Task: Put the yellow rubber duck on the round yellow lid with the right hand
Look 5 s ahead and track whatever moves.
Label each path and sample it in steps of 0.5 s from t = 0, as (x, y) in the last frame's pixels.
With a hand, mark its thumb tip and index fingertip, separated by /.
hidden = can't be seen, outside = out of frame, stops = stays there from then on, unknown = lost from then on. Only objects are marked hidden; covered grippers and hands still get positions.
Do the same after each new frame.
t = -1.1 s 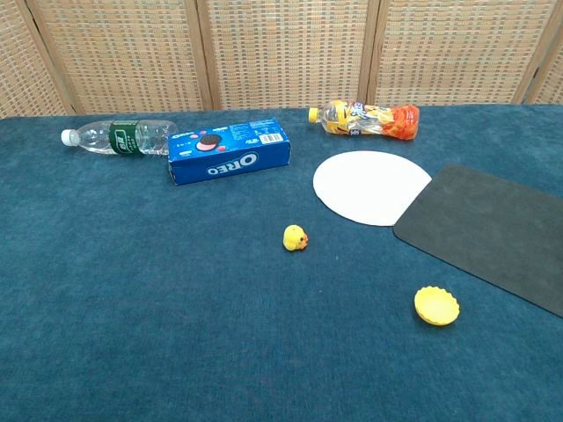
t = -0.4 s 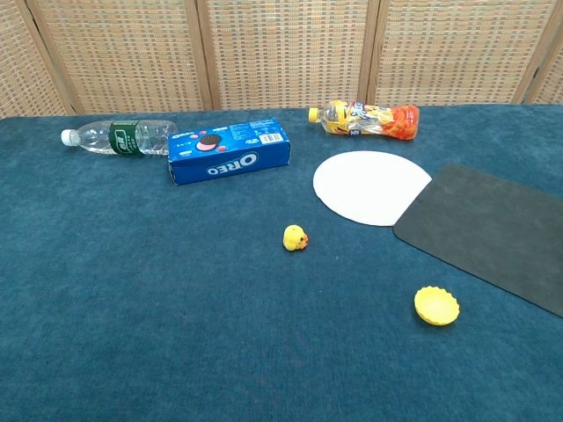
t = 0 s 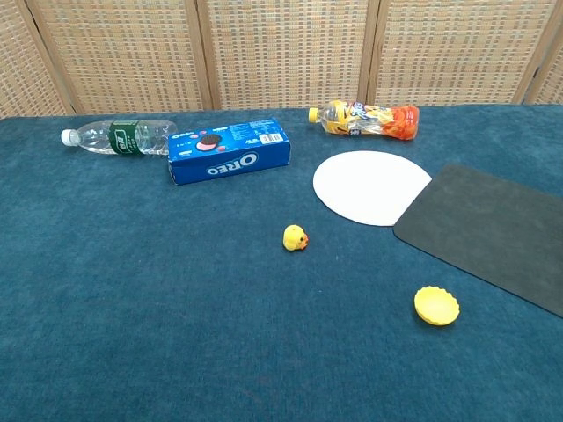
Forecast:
yellow rubber duck: (296, 238) (296, 238) (296, 238) (296, 238) (296, 238) (296, 238) (296, 238) (296, 242) (294, 236) (334, 223) (410, 250)
right robot hand: outside outside (468, 200)/(435, 134) (382, 216)/(355, 157) (329, 238)/(309, 190) (303, 246)/(287, 205) (297, 251)/(286, 217) (297, 255)/(290, 228) (295, 248)/(290, 222) (336, 238)/(328, 209) (414, 267)/(403, 232)

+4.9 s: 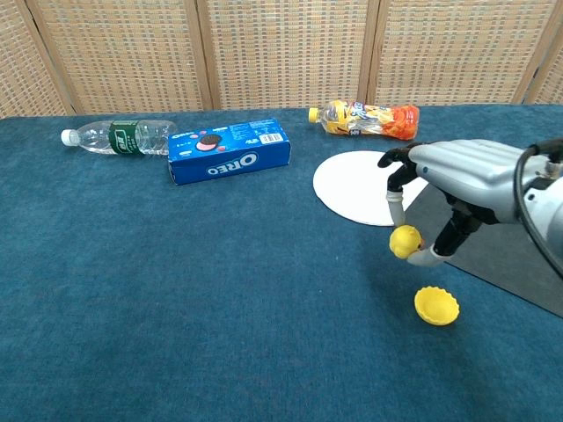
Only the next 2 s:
yellow rubber duck: (406, 242) (423, 281) (426, 290) (431, 296) (435, 300)
right robot hand: (410, 258)/(400, 224) (428, 302)/(415, 262) (432, 308)/(419, 273) (441, 308)/(423, 270) (452, 300)/(425, 254)

